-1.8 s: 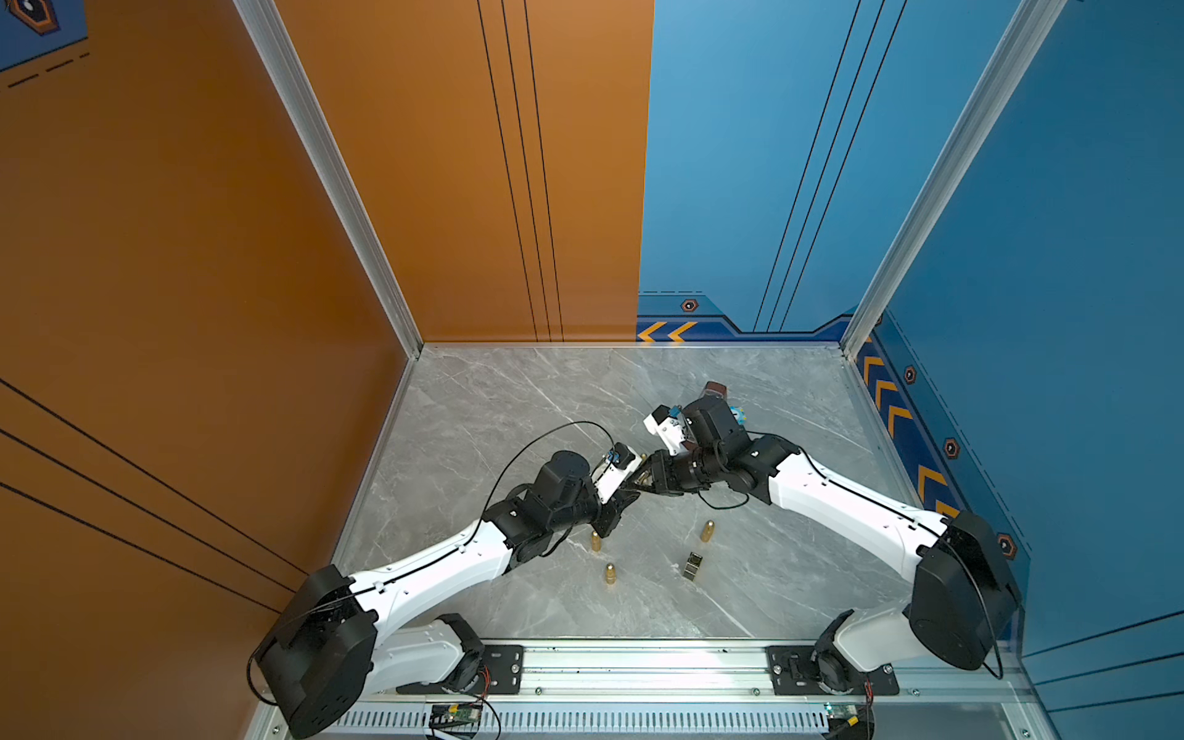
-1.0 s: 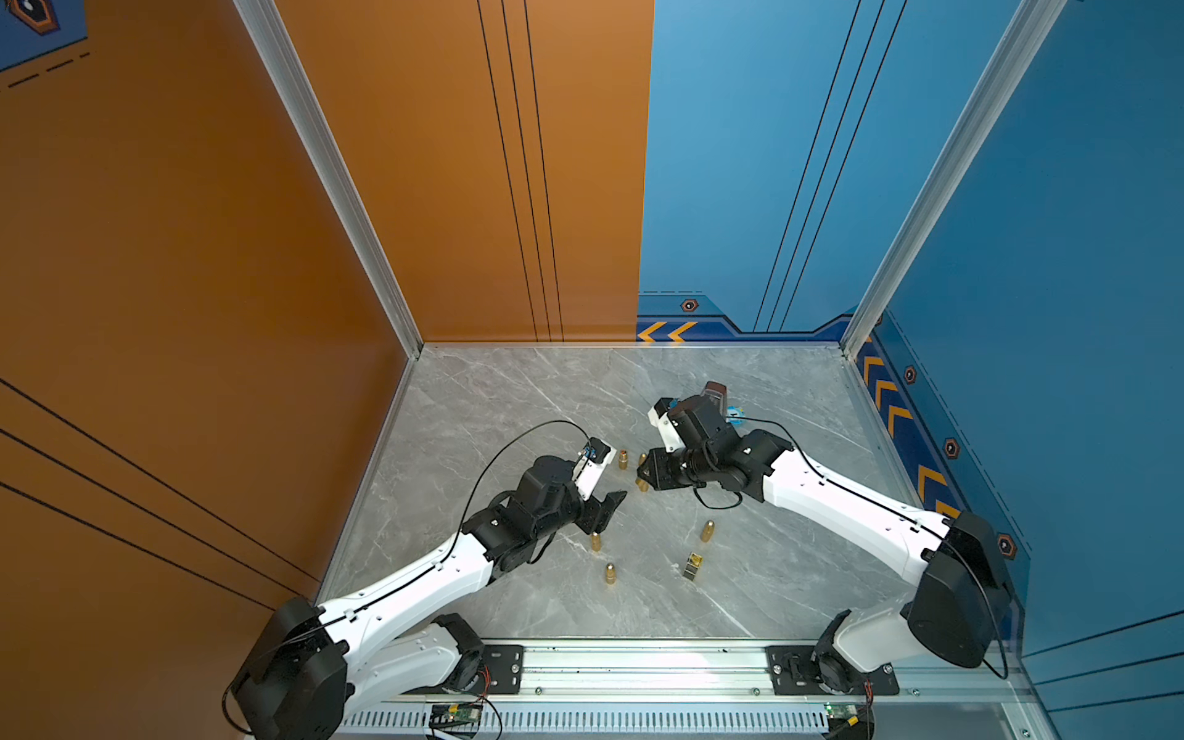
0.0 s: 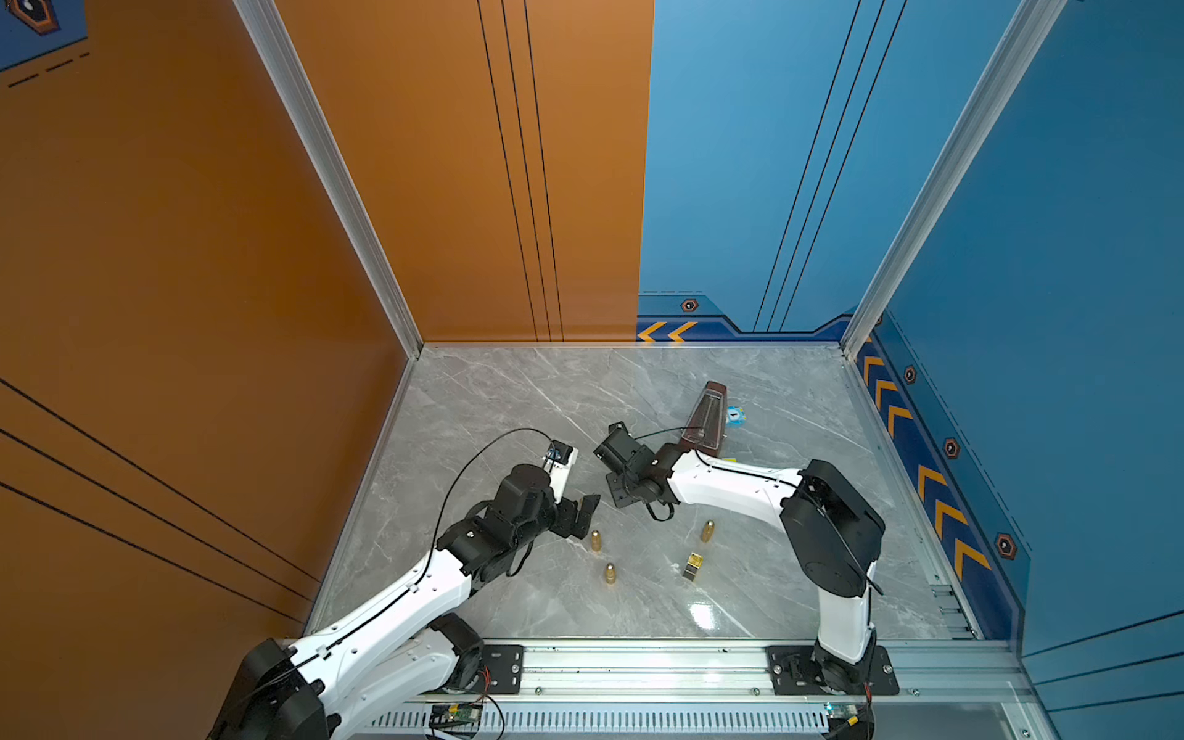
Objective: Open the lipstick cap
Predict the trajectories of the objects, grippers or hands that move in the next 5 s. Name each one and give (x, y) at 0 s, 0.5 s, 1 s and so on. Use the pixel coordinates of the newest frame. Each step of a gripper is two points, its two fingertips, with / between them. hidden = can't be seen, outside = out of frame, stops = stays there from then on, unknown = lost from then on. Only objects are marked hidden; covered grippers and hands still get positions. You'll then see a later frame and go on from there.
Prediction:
robot's left gripper: (556, 479)/(598, 499) (555, 481)/(597, 501) (555, 481)/(597, 500) (555, 481)/(597, 501) (555, 481)/(597, 501) (556, 476)/(599, 497) (594, 485)/(631, 517) (627, 496)/(658, 536) stops
robot's right gripper: (624, 484)/(631, 482) (619, 483)/(627, 480) (617, 482)/(625, 479) (616, 482)/(626, 479) (614, 483)/(628, 479) (618, 470)/(638, 464) (674, 470)/(701, 467) (698, 516)/(731, 516) (699, 532)/(723, 533) (701, 530)/(714, 530) (702, 530)/(711, 530)

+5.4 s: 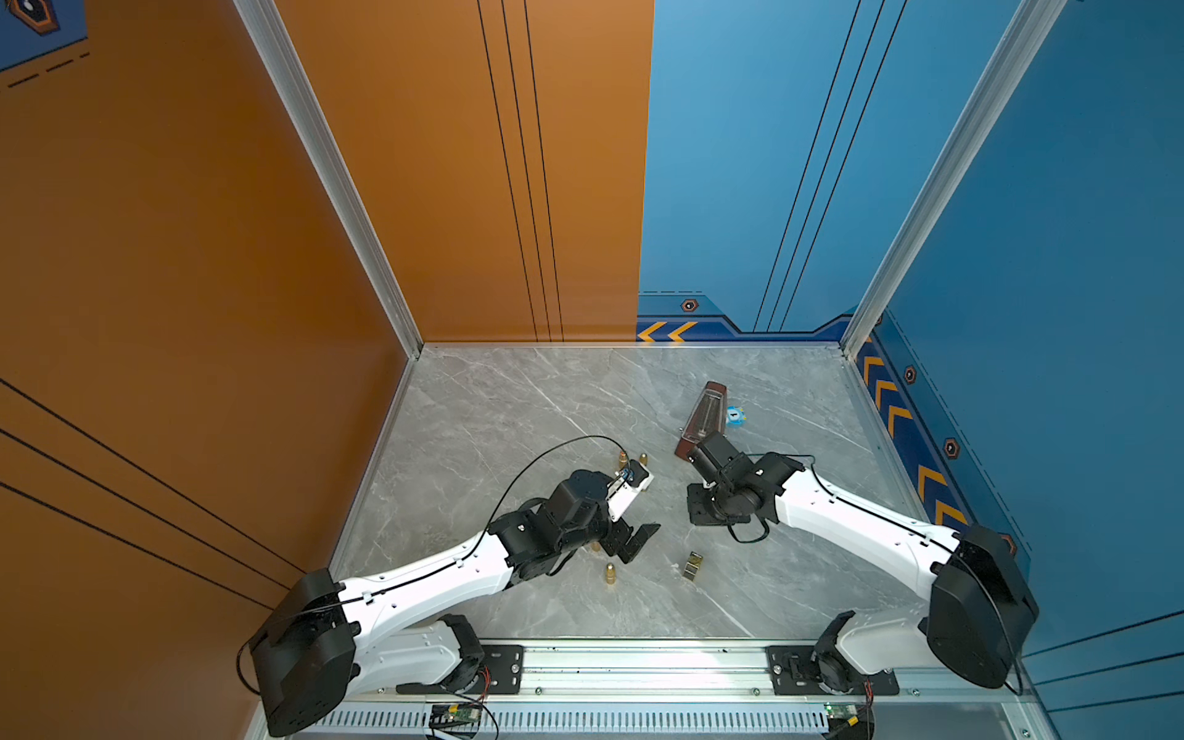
gold lipstick base: hidden (660, 511) (631, 507) (627, 503) (627, 502) (627, 501) (627, 500) (629, 498) stops
robot's left gripper: (625, 487)/(657, 527) (594, 483)/(627, 513) (602, 492)/(625, 515) (620, 504)/(630, 517) (627, 508)/(632, 514) stops
robot's right gripper: (694, 512)/(703, 512) (661, 505)/(669, 505) (630, 505)/(637, 505) (624, 501)/(630, 502) (627, 494)/(632, 495) (634, 482)/(646, 484) (631, 489)/(639, 490) (632, 487)/(638, 489) (638, 482)/(644, 484) (643, 479)/(648, 481) (648, 473)/(653, 474)

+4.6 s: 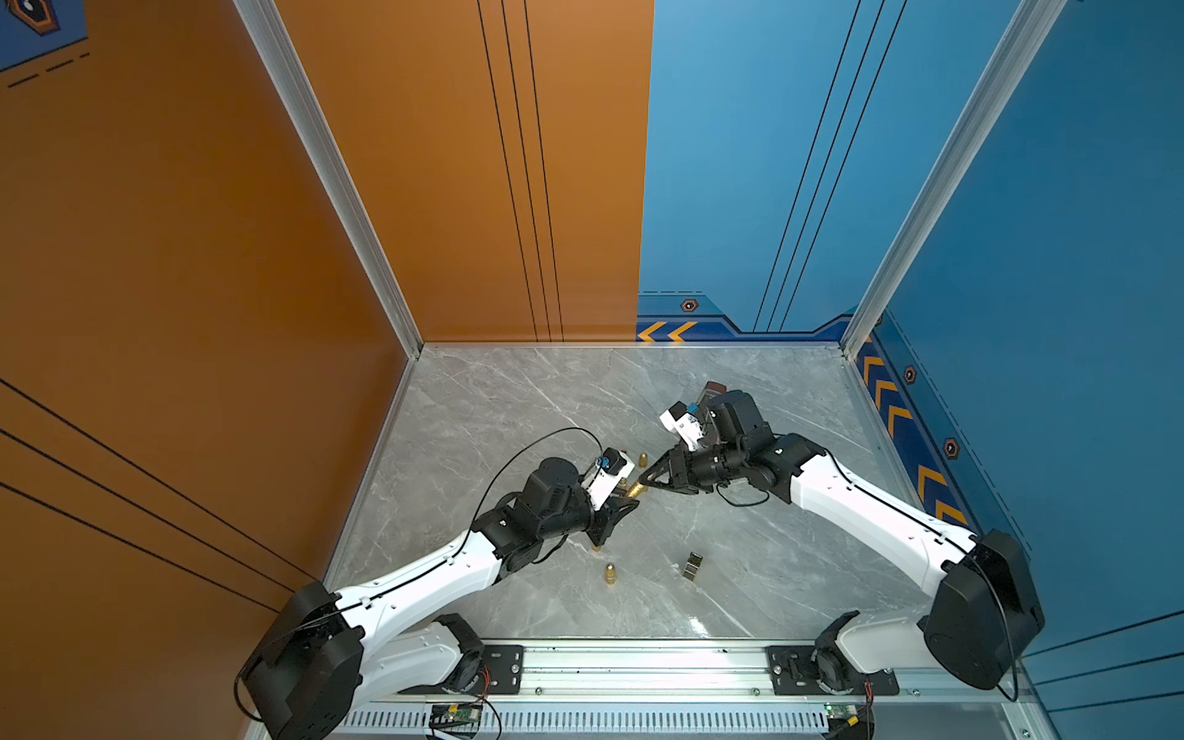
robot's right gripper: (643, 479)/(648, 481) (655, 466)/(660, 468) (675, 473)/(683, 474) (686, 486)/(694, 485) (683, 484)/(691, 483) (683, 487)/(692, 485) (679, 490)/(697, 487) (681, 476)/(705, 475) (656, 486)/(677, 488) (640, 482)/(655, 485) (638, 482)/(647, 483)

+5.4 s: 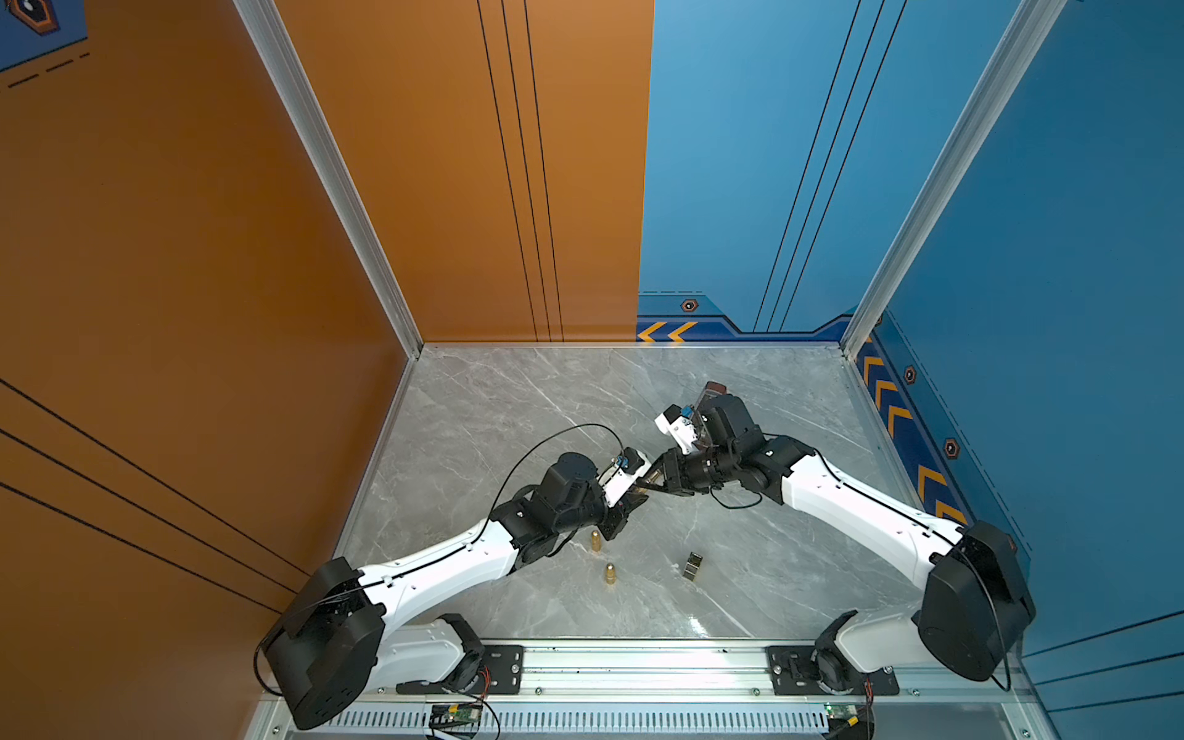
robot's left gripper: (641, 490)/(647, 498) (636, 481)/(650, 499) (614, 477)/(641, 504) (604, 481)/(639, 510) (603, 482)/(640, 512) (602, 481)/(639, 511) (601, 480)/(638, 510) (599, 479)/(636, 508) (584, 475)/(623, 501) (555, 478)/(599, 497) (526, 487)/(572, 496)
robot's right gripper: (638, 483)/(643, 484) (649, 476)/(656, 476) (669, 475)/(677, 473) (667, 476)/(675, 473) (668, 480)/(675, 477) (668, 482)/(676, 480) (667, 482)/(676, 480) (664, 484)/(678, 480) (662, 481)/(683, 475) (642, 475)/(670, 469) (588, 496)/(618, 488)

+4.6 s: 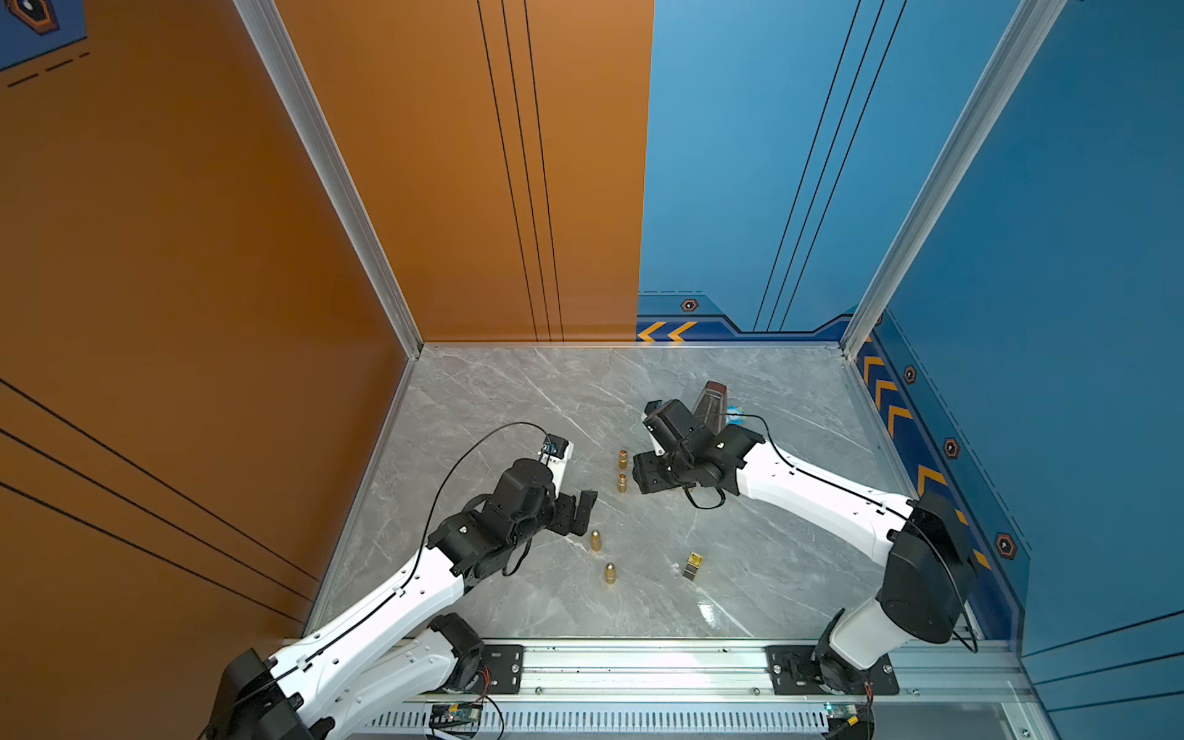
gold lipstick base: hidden (585, 511) hidden hidden hidden hidden hidden hidden (646, 507) stops
gold lipstick cap: hidden (585, 503) hidden hidden hidden hidden hidden hidden hidden (651, 498) (653, 494)
robot's left gripper: (550, 479)/(595, 496) (524, 488)/(571, 497) (514, 493)/(561, 497) (510, 493)/(557, 497) (509, 493)/(556, 496) (509, 493)/(556, 496) (523, 476)/(569, 481) (585, 477)/(624, 503) (630, 495)/(649, 520) (642, 507)/(651, 519) (646, 507)/(651, 514)
robot's right gripper: (635, 476)/(663, 469) (585, 499)/(615, 491) (574, 505)/(598, 498) (576, 510)/(593, 504) (579, 509)/(592, 504) (583, 511)/(591, 508) (593, 494)/(601, 491) (642, 492)/(650, 491) (644, 503)/(652, 503) stops

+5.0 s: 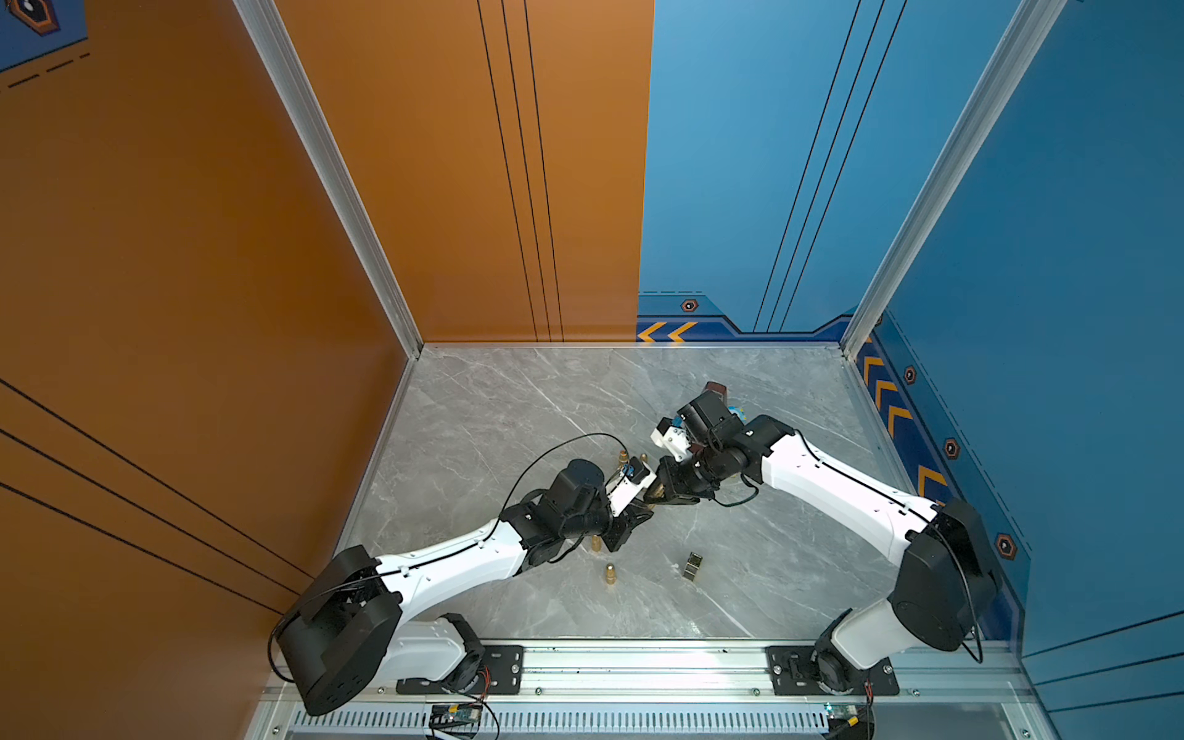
gold lipstick base: (646, 501) (646, 499) (644, 501) (644, 501) (643, 498) (642, 496) (627, 494) (611, 492) (599, 491) stops
robot's left gripper: (646, 507)/(651, 514) (642, 505)/(647, 511) (640, 508)/(645, 514) (637, 509)/(642, 515) (636, 504)/(641, 511) (635, 506)/(640, 513) (617, 505)/(623, 511) (601, 506)/(607, 511) (592, 505)/(599, 511) stops
robot's right gripper: (646, 500)/(653, 501) (648, 489)/(661, 490) (645, 492)/(655, 493) (645, 493)/(651, 493) (646, 488)/(653, 488) (654, 481)/(660, 482) (665, 481)/(672, 481) (655, 503)/(663, 502) (650, 513)/(658, 511) (644, 514)/(652, 512) (641, 515)/(652, 513)

